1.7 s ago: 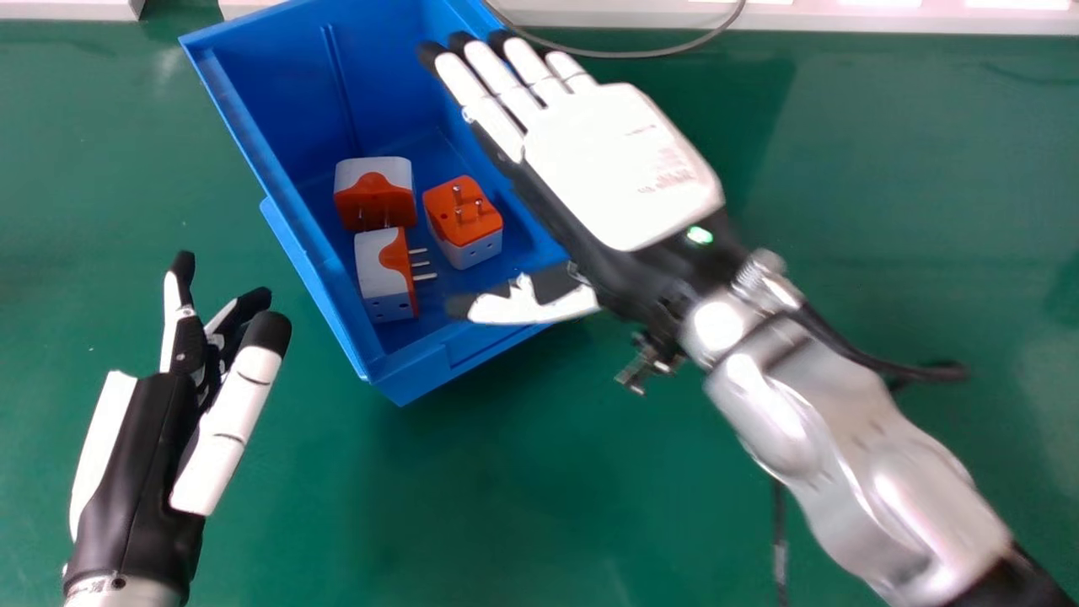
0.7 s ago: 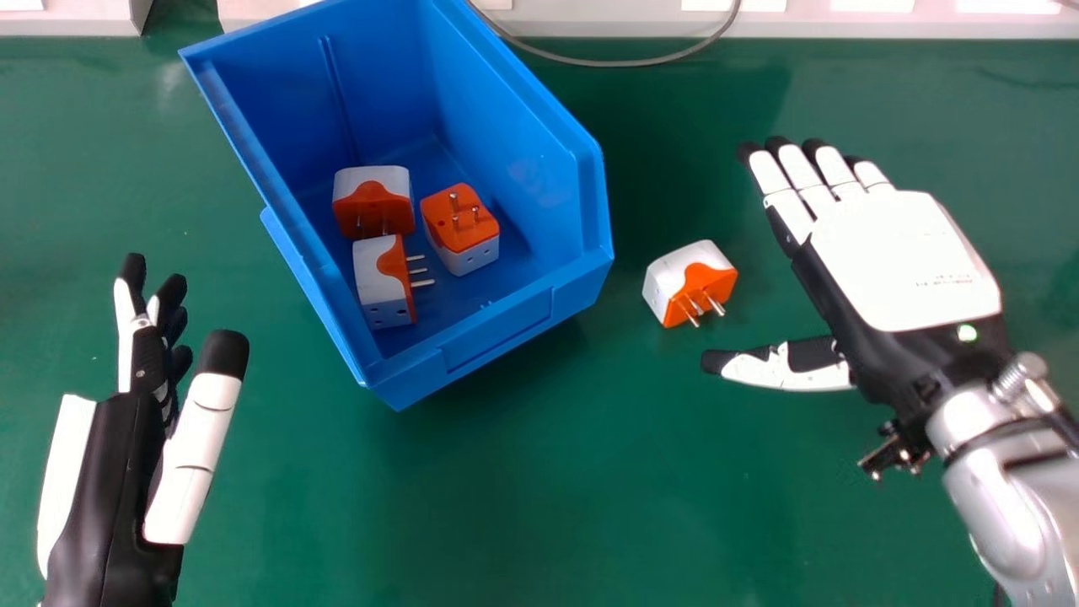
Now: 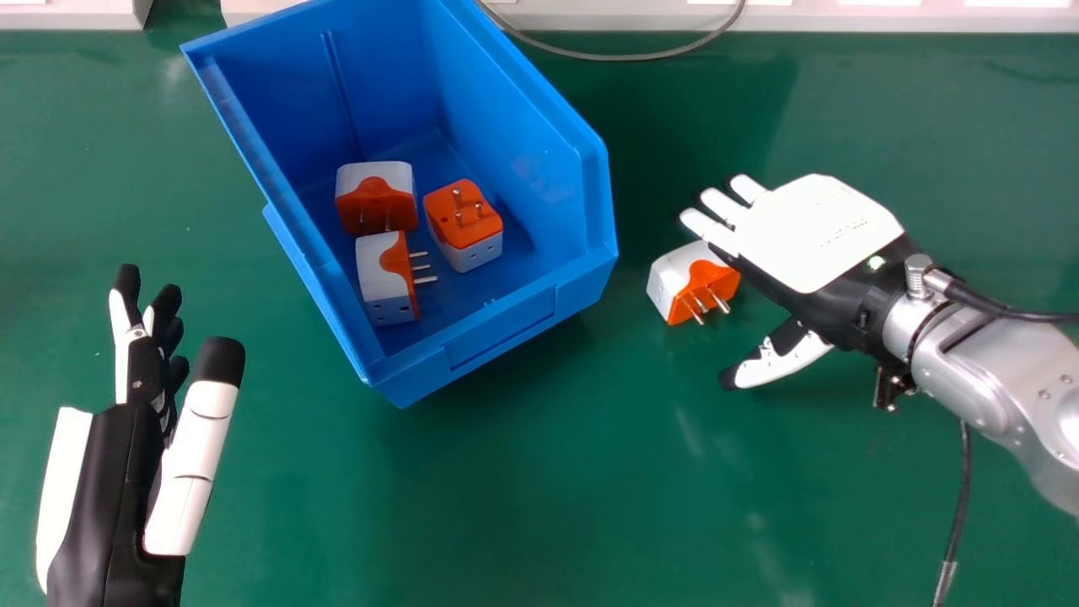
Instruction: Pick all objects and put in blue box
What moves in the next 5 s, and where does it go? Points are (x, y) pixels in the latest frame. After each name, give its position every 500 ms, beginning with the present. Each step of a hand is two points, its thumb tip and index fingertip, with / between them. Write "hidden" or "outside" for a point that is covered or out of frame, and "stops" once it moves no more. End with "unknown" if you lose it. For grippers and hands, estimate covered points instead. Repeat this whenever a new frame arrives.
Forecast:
white and orange plug adapter: (691, 283) (691, 283) (691, 283) (689, 282) (687, 281) (694, 283) (711, 287) (727, 292) (736, 293) (741, 292) (745, 292)
left robot hand: (222, 346)/(128, 271) (220, 351)/(124, 276) (221, 359)/(120, 281) (226, 367)/(119, 284) (232, 377)/(119, 293) (233, 387)/(117, 302) (234, 394)/(116, 305) (236, 400)/(114, 309) (236, 395)/(113, 302) (236, 381)/(114, 290) (236, 368)/(115, 277)
right robot hand: (725, 379)/(683, 216) (739, 372)/(686, 227) (719, 362)/(669, 225) (700, 354)/(652, 227) (686, 346)/(645, 239) (683, 342)/(650, 258) (690, 342)/(660, 261) (696, 342)/(670, 265) (694, 343)/(673, 263) (688, 344)/(670, 258) (681, 346)/(668, 253)

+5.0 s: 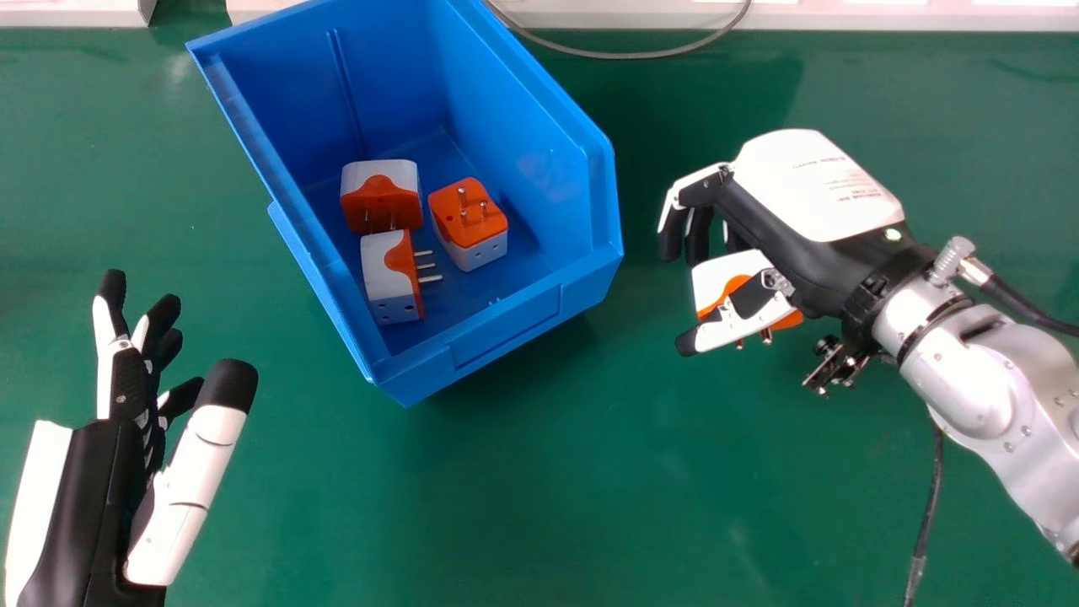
white and orange plug adapter: (745, 292) (663, 245) (598, 223) (557, 238) (517, 252) (490, 253) (471, 244) (463, 245) stops
white and orange plug adapter: (464, 224) (464, 224) (462, 222) (459, 216) (455, 210) (449, 192) (442, 167) (436, 168) stops
left robot hand: (236, 368)/(115, 277) (241, 361)/(123, 274) (247, 358)/(131, 274) (252, 359)/(139, 277) (257, 360)/(147, 280) (264, 355)/(155, 277) (270, 344)/(164, 268) (269, 329)/(167, 256) (260, 328)/(162, 260) (255, 332)/(157, 265) (251, 341)/(148, 268)
right robot hand: (681, 346)/(668, 253) (594, 310)/(572, 206) (521, 277)/(495, 163) (470, 250)/(448, 127) (418, 222)/(402, 92) (398, 201)/(399, 53) (398, 184)/(426, 13) (502, 242)/(546, 30) (699, 279)/(798, 127) (836, 311)/(931, 219) (855, 345)/(925, 255)

